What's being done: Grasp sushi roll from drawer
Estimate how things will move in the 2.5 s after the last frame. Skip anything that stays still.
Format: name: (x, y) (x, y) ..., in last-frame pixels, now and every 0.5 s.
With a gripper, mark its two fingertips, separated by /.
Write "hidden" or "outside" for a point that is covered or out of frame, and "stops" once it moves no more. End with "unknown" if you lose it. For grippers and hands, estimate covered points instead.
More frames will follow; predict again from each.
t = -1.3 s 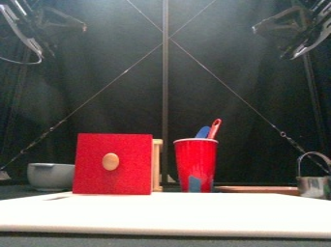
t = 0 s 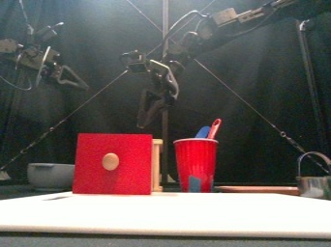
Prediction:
right gripper: (139, 127)/(142, 128) (125, 133)/(132, 134) (117, 141)/(127, 141) (120, 151)/(129, 151) (122, 156)/(131, 156) (122, 163)/(130, 162)

